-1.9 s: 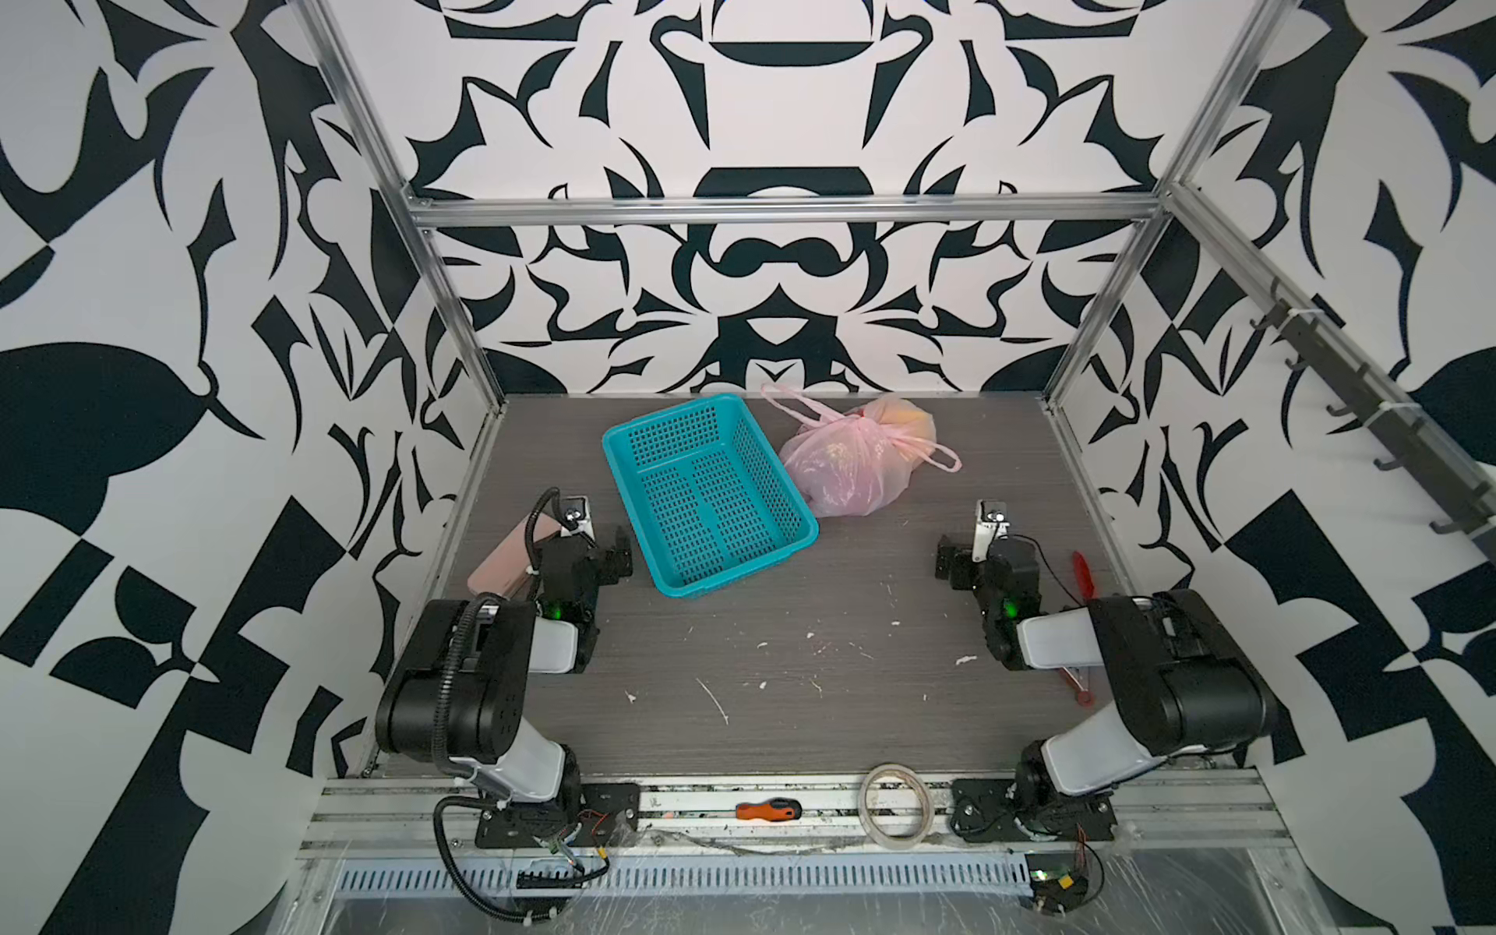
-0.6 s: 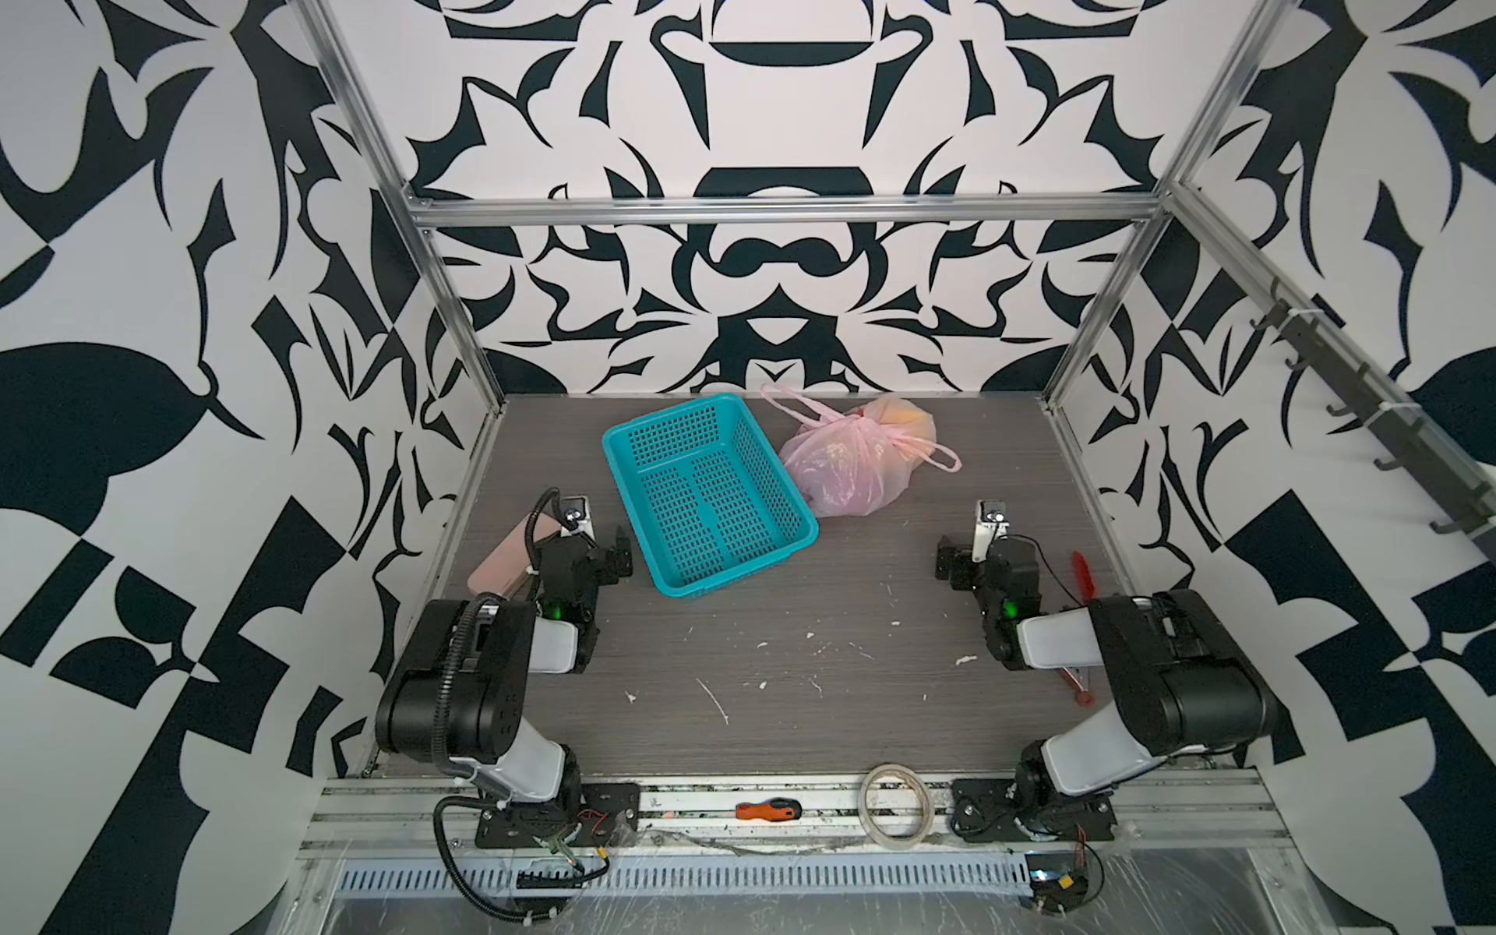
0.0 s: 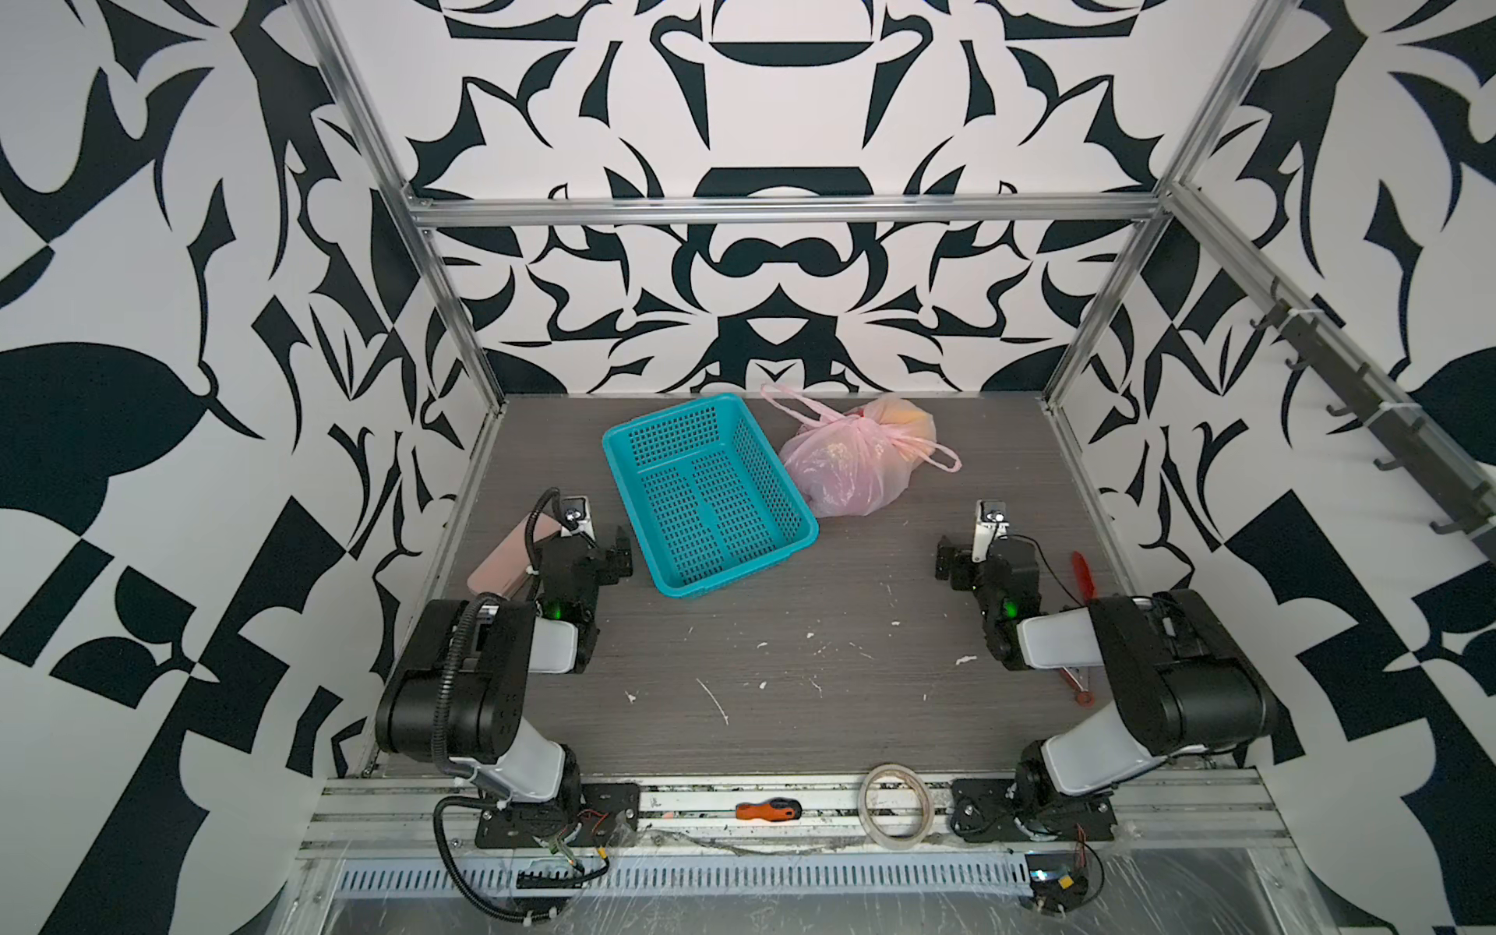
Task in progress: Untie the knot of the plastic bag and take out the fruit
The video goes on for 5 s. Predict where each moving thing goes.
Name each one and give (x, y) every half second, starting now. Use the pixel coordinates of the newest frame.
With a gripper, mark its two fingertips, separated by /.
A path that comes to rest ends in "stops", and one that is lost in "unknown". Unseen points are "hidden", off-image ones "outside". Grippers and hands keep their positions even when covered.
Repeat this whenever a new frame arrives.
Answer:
teal plastic basket: (708, 491) (708, 491) (708, 491) (712, 494) (718, 499) (720, 510) (764, 560) (847, 610) (881, 613) (902, 605) (899, 605)
robot's left gripper: (560, 533)/(617, 528) (520, 494)/(583, 477) (541, 495)/(597, 467) (610, 506)/(652, 482) (644, 517)/(657, 510) (645, 522)/(651, 519) (665, 563)/(671, 561) (768, 613)/(775, 612) (812, 592)/(819, 591) stops
robot's right gripper: (944, 539)/(1002, 540) (955, 501)/(1016, 507) (948, 500)/(1005, 515) (937, 507)/(987, 517) (933, 514)/(980, 522) (932, 514)/(976, 521) (935, 514)/(979, 522) (971, 514)/(1020, 526) (992, 517)/(1042, 534) stops

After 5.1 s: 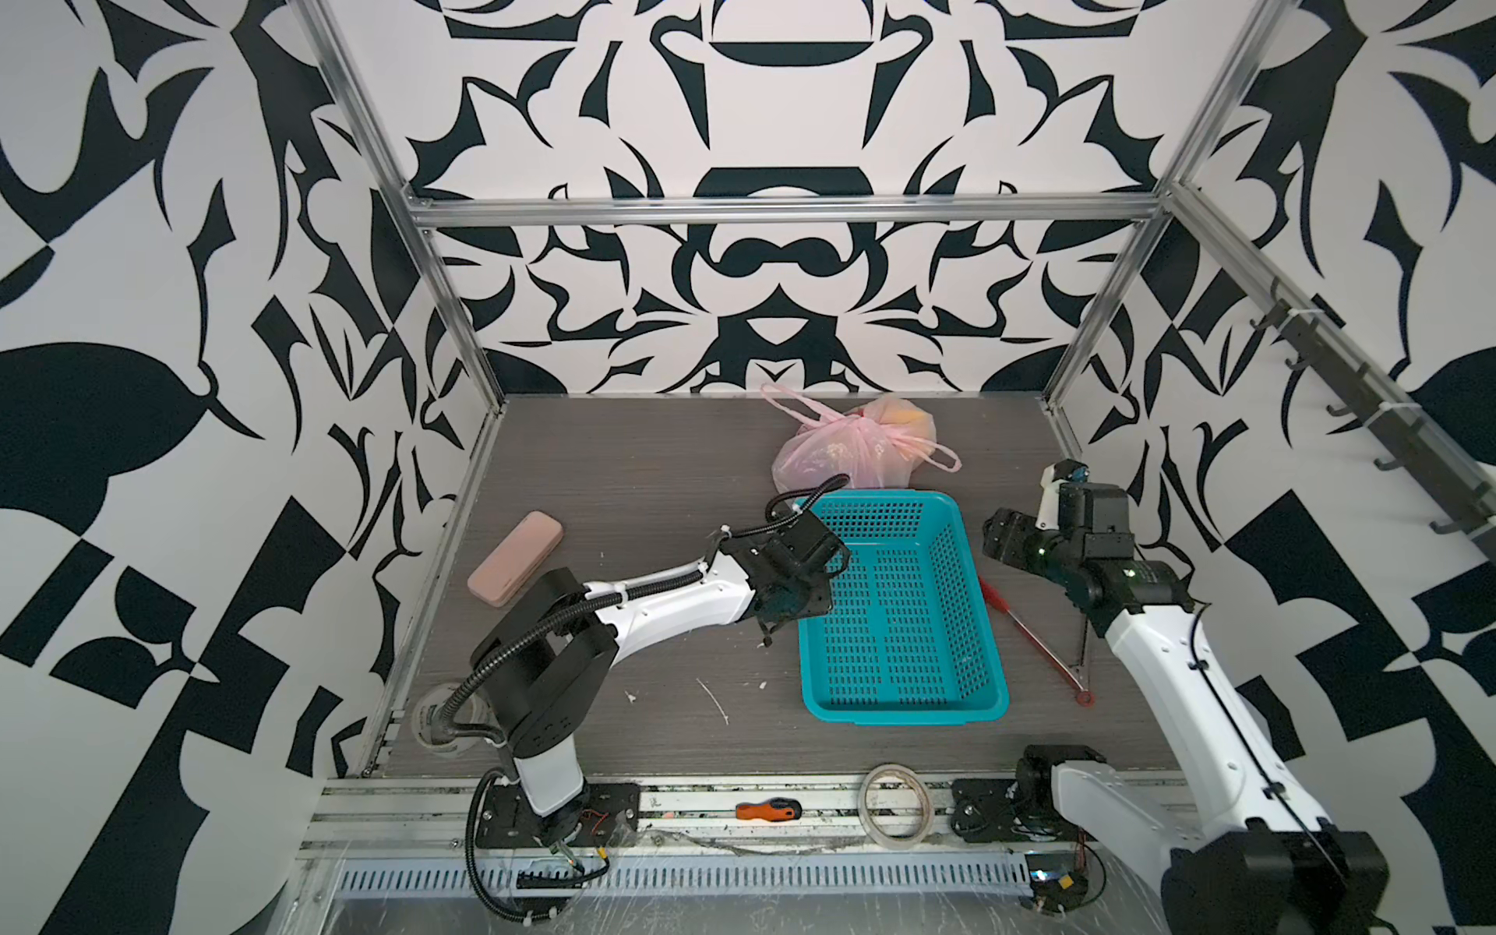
pink plastic bag of fruit: (856, 458) (856, 458) (856, 458) (856, 458) (858, 458) (801, 486) (744, 513) (711, 565) (711, 555) stops
robot's left gripper: (801, 601)/(821, 596) (767, 527)/(808, 525) (813, 406)/(860, 426) (805, 415)/(843, 434) (829, 426)/(845, 434) (796, 447)/(796, 447) (717, 496)/(717, 496) (672, 549)/(672, 549) (671, 534)/(671, 534) (667, 526)/(667, 526) (667, 521)/(667, 521)
robot's right gripper: (986, 526)/(1034, 543) (983, 524)/(1032, 541) (977, 525)/(1023, 540) (975, 526)/(1021, 540) (972, 526)/(1016, 540) (955, 527)/(994, 537) (892, 540)/(931, 542) (835, 518)/(873, 512) (752, 494)/(784, 473) (726, 510)/(751, 482) (722, 504)/(730, 495)

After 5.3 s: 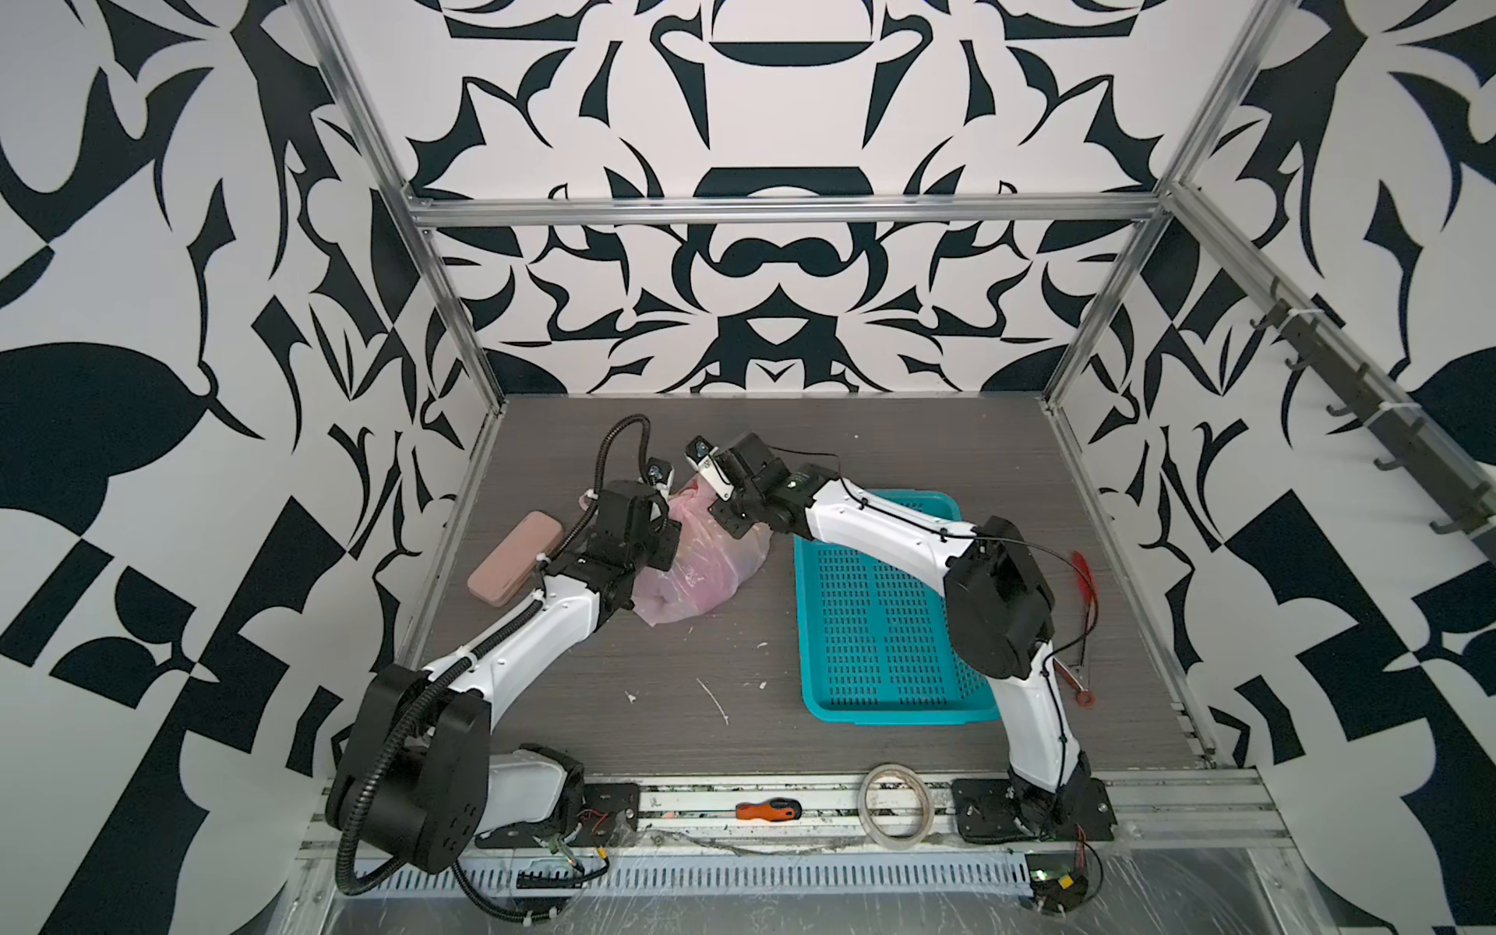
robot's left gripper: (658, 517)/(659, 517) (626, 510)/(627, 510) (606, 505)/(606, 505) (627, 504)/(627, 504) (629, 509)/(630, 509) (629, 508)/(629, 508) (631, 508)/(631, 508) (632, 508)/(632, 508) (630, 508)/(630, 508) stops
robot's right gripper: (723, 499)/(723, 499) (739, 496)/(740, 495) (764, 501)/(764, 501) (736, 515)/(754, 497) (686, 513)/(706, 487) (682, 507)/(695, 489) (675, 502)/(695, 471) (673, 505)/(689, 472) (686, 500)/(689, 493) (701, 494)/(702, 493) (715, 506)/(725, 492)

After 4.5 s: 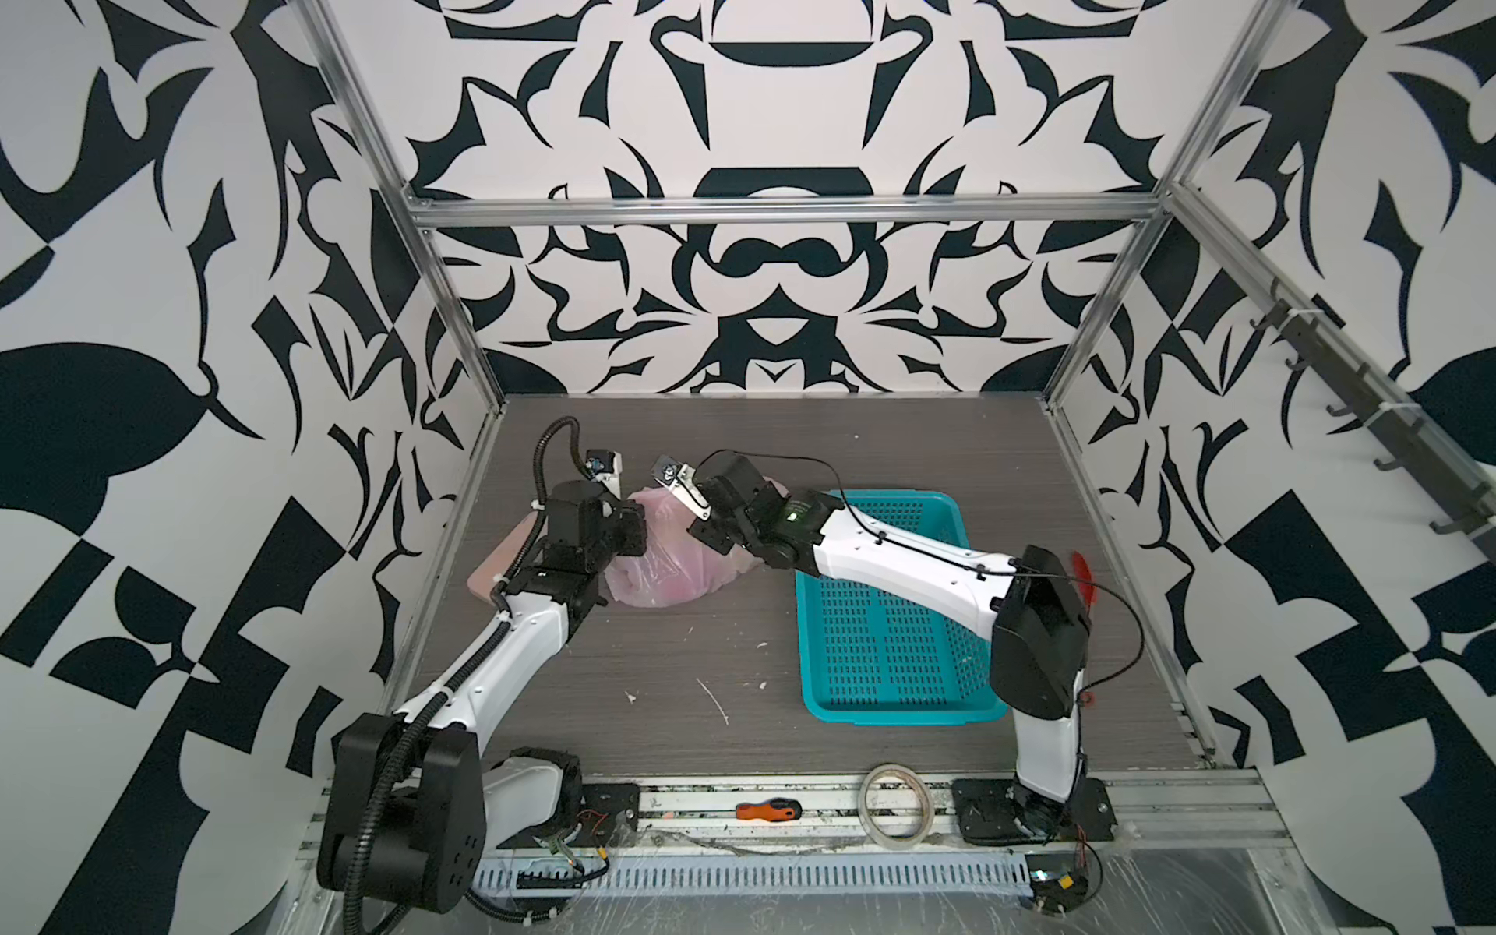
robot's left gripper: (629, 503)/(629, 503) (619, 506)/(619, 506) (623, 504)/(623, 504) (625, 504)/(626, 504) (626, 505)/(627, 505) (618, 506)/(618, 506) (613, 508)/(628, 506) (621, 472)/(674, 473) (656, 465)/(708, 485) (655, 465)/(692, 483) (657, 462)/(671, 466)
robot's right gripper: (703, 495)/(703, 494) (715, 507)/(727, 491) (717, 494)/(734, 470) (713, 509)/(729, 483) (714, 490)/(717, 485) (750, 479)/(750, 478) (774, 481)/(774, 481) stops

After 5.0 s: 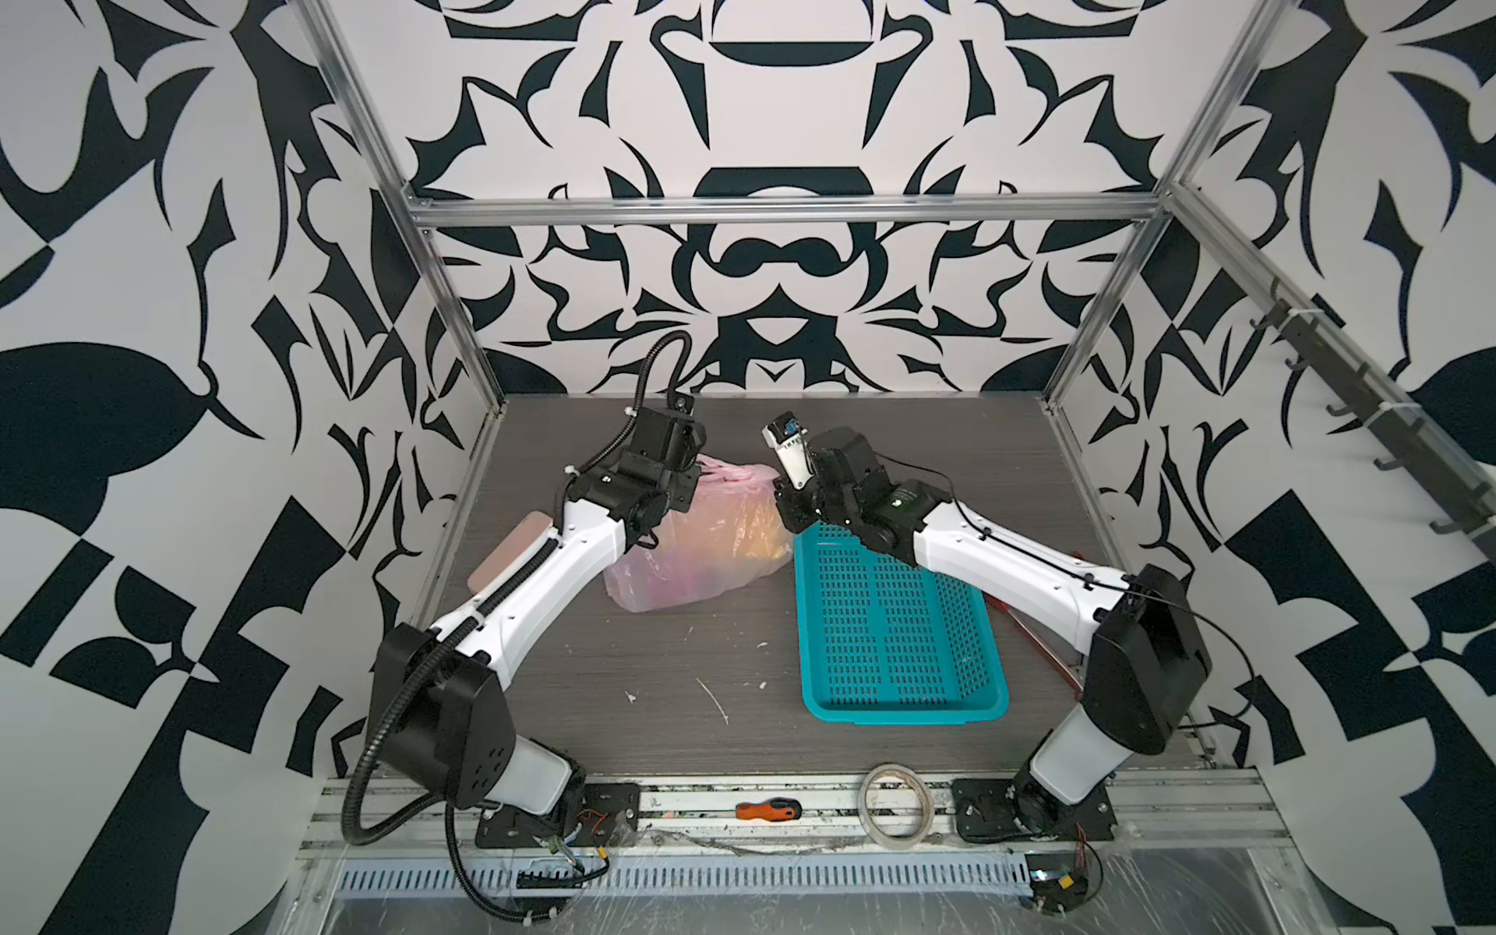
robot's left gripper: (657, 462)/(671, 466) (654, 467)/(654, 467) (667, 472)/(668, 472) (669, 480)/(669, 480) (671, 482)/(671, 482) (661, 486)/(661, 486) (662, 488)/(663, 488) (662, 496)/(663, 496) (659, 504)/(659, 504) (658, 519)/(658, 518) (650, 556)/(650, 556)
robot's right gripper: (777, 483)/(777, 482) (787, 481)/(788, 480) (788, 479)/(805, 471) (766, 507)/(796, 481) (740, 494)/(774, 467) (750, 466)/(758, 461) (736, 477)/(768, 457) (728, 481)/(767, 459) (747, 461)/(758, 457) (766, 496)/(769, 495) (762, 543)/(783, 534)

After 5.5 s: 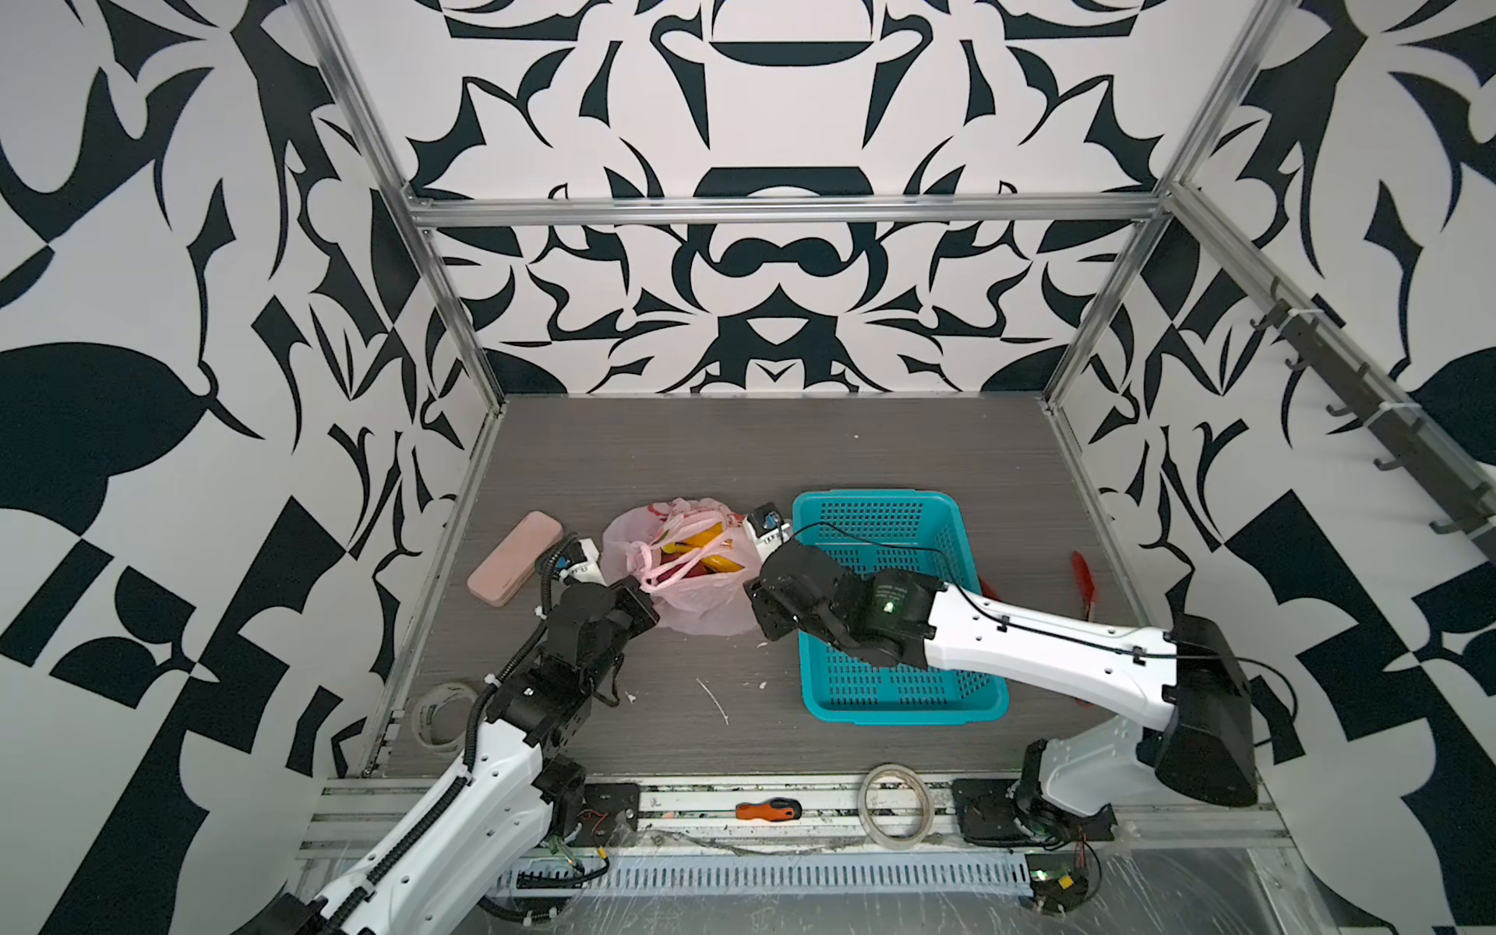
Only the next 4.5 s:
robot's right gripper: (746, 586)/(774, 571) (726, 614)/(744, 604) (675, 576)/(687, 570) (664, 557)/(677, 552) (657, 549)/(684, 541) (654, 543)/(689, 535) (657, 535)/(691, 531) (663, 531)/(687, 530) (674, 525)/(680, 525) (674, 524)/(679, 524)

